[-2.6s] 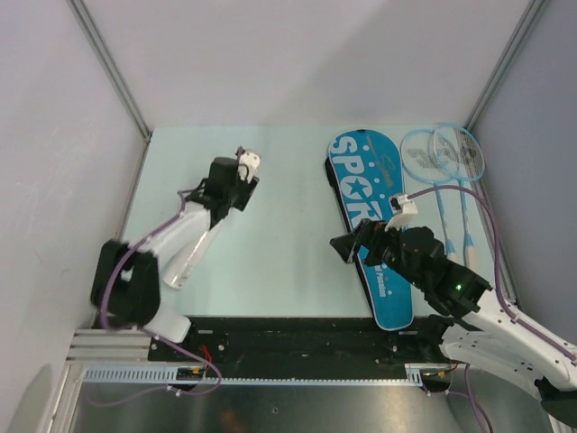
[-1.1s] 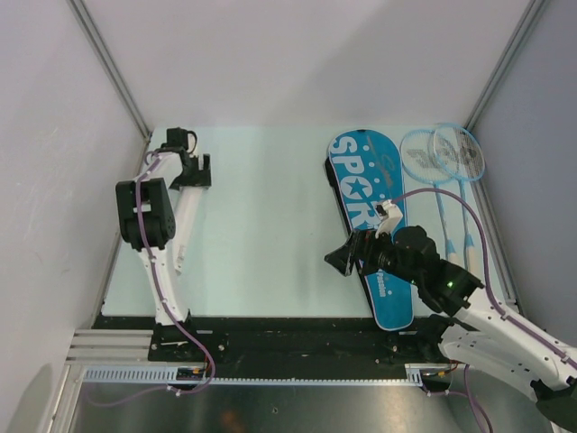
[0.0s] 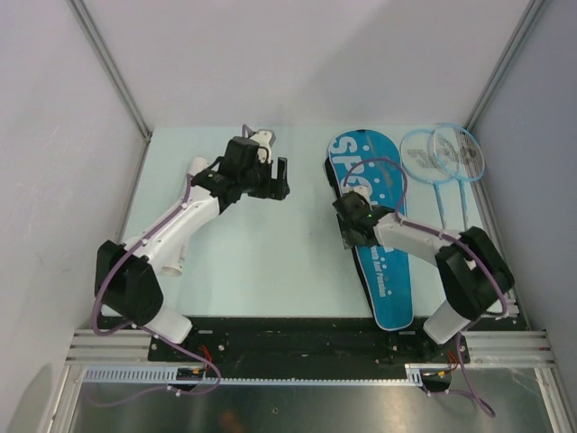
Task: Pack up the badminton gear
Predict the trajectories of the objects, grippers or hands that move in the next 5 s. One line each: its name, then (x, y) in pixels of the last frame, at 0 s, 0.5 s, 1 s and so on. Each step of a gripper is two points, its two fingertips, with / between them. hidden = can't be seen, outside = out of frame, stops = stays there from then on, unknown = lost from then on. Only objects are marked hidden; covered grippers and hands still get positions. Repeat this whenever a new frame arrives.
blue racket bag: (372, 224) (358, 218) (322, 212) (316, 228) (306, 226) (291, 217) (282, 218) (275, 219) (272, 219) (270, 220) (260, 221)
robot's left gripper: (263, 186)/(288, 190) (271, 190)/(295, 194) (273, 208)/(292, 205) (282, 223)/(299, 220) (290, 213)/(290, 213) (268, 202)/(268, 202) (271, 204)/(271, 204) (268, 202)/(268, 202) (266, 204)/(266, 204) (262, 205)/(262, 205) (253, 200)/(253, 200)
robot's right gripper: (354, 242)/(374, 237) (349, 233)/(349, 233) (314, 212)/(314, 212) (308, 222)/(308, 222) (313, 222)/(313, 222) (325, 230)/(335, 230) (324, 223)/(344, 223) (428, 208)/(450, 221) (454, 224)/(474, 233) (455, 216)/(467, 220) (455, 211)/(455, 211)

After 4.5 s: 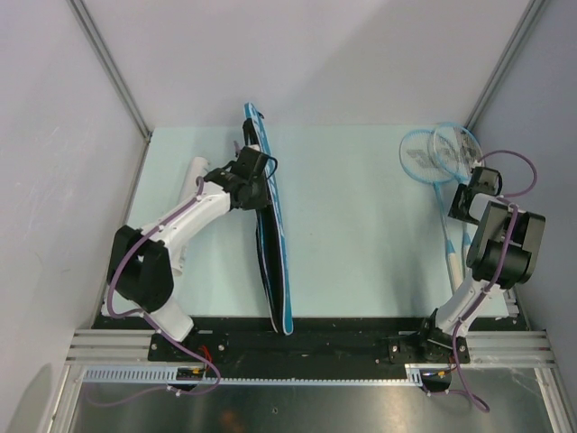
blue racket bag: (270, 220) (260, 221) (261, 220) (258, 215) (255, 214) (260, 212) (265, 210) (273, 207) (282, 211) (292, 209) (298, 226)
blue badminton racket: (461, 206) (454, 200) (417, 182) (345, 188) (331, 208) (329, 211) (326, 216) (321, 226) (311, 215) (297, 203) (306, 230)
robot's left gripper: (262, 204)/(262, 204) (252, 201)/(252, 201) (261, 208)/(261, 208) (257, 196)/(257, 196) (255, 196)/(255, 196) (257, 194)/(257, 194) (266, 194)/(266, 194) (267, 190)/(267, 190) (279, 197)/(279, 197) (288, 195)/(288, 195) (291, 207)/(291, 207)
robot's right gripper: (455, 216)/(467, 219) (455, 211)/(455, 211) (418, 185)/(418, 185) (337, 206)/(337, 206) (347, 220)/(347, 220) (343, 225)/(343, 225) (331, 223)/(331, 223) (325, 235)/(325, 235) (303, 214)/(303, 214) (293, 195)/(293, 195) (292, 201)/(295, 201)

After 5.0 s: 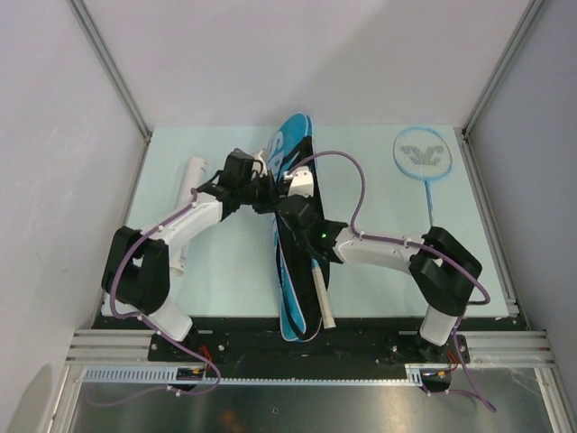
blue badminton racket: (307, 231) (306, 232) (306, 232) (311, 222) (310, 215) (302, 216) (296, 216) (293, 220) stops
robot's left gripper: (291, 207)/(291, 207) (293, 208)/(293, 208) (293, 208)/(293, 208) (294, 207)/(294, 207) (301, 201)/(301, 201) (297, 203)/(297, 203) (288, 203)/(288, 203) (285, 207)/(285, 207) stops
robot's right gripper: (292, 201)/(295, 201) (304, 242)/(320, 236) (304, 262)/(315, 258) (312, 253)/(314, 253) (310, 227)/(311, 227) (304, 233)/(306, 232) (298, 237)/(302, 236) (291, 226)/(308, 220) (386, 183)/(416, 190) (423, 223)/(436, 228) (427, 218)/(427, 218)

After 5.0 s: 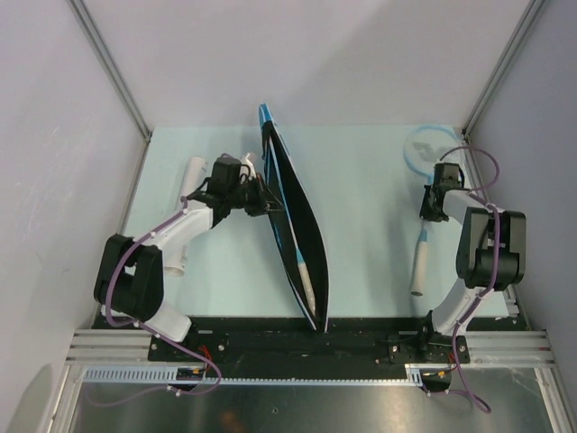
blue racket bag: (296, 219) (271, 221) (272, 218) (274, 216) (277, 215) (296, 220) (312, 223) (307, 223) (303, 231) (302, 237) (301, 236)
blue badminton racket: (290, 221) (270, 221) hidden hidden hidden hidden (307, 225) (303, 225) (299, 231) (295, 235) (295, 235)
blue badminton racket: (430, 206) (373, 190) (359, 201) (345, 212) (337, 221) (327, 219) (315, 214) (307, 221) (301, 230) (296, 234) (296, 234)
robot's left gripper: (283, 207)/(283, 207) (263, 207)/(263, 207) (265, 197)/(265, 197) (266, 197)/(266, 197) (267, 196)/(267, 196) (281, 196)/(281, 196) (301, 204)/(301, 204) (294, 207)/(294, 207) (294, 217)/(294, 217) stops
robot's right gripper: (426, 218)/(426, 218) (382, 203)/(382, 203) (369, 204)/(369, 204) (359, 223)/(359, 223) (351, 236)/(351, 236) (329, 231)/(329, 231) (312, 205)/(312, 205) (301, 219)/(301, 219) (293, 240)/(308, 232) (327, 229)/(347, 223) (319, 237)/(323, 236)

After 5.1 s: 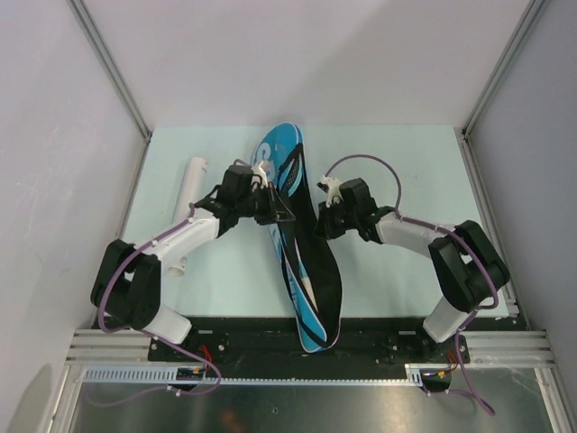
blue racket bag: (301, 236) (299, 231) (301, 225) (298, 225) (296, 227) (295, 231) (304, 244) (305, 249) stops
blue badminton racket: (295, 235) hidden (297, 227) (296, 228) (295, 229) (294, 233) (303, 244) (305, 249) stops
blue badminton racket: (296, 234) (296, 230) (298, 226) (297, 227) (296, 228) (295, 232) (305, 243) (306, 247) stops
robot's left gripper: (294, 218)/(294, 218) (275, 204)/(295, 196) (255, 151)/(274, 138) (231, 148)/(252, 132) (237, 144)/(253, 131) (239, 142)/(239, 142) (238, 156)/(238, 156) (241, 158)/(241, 158) stops
robot's right gripper: (314, 233)/(314, 233) (307, 217)/(307, 217) (308, 207)/(308, 207) (310, 207)/(310, 207) (307, 209)/(307, 209) (298, 209)/(304, 205) (258, 169)/(266, 170) (246, 171)/(246, 171) (239, 168)/(241, 169) (239, 169)/(241, 169) (227, 186)/(233, 186)

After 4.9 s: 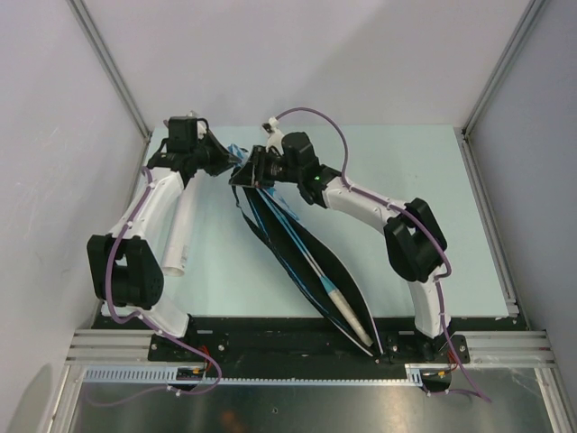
robot's right gripper: (230, 182)/(234, 183) (224, 179)/(233, 176) (236, 166)/(238, 166) (264, 168)/(264, 168) (260, 172)/(269, 169) (235, 183)/(239, 180) (233, 184)/(237, 178) (234, 186)/(239, 177) (239, 182)/(239, 182) (274, 202)/(274, 202) (250, 204)/(259, 187)

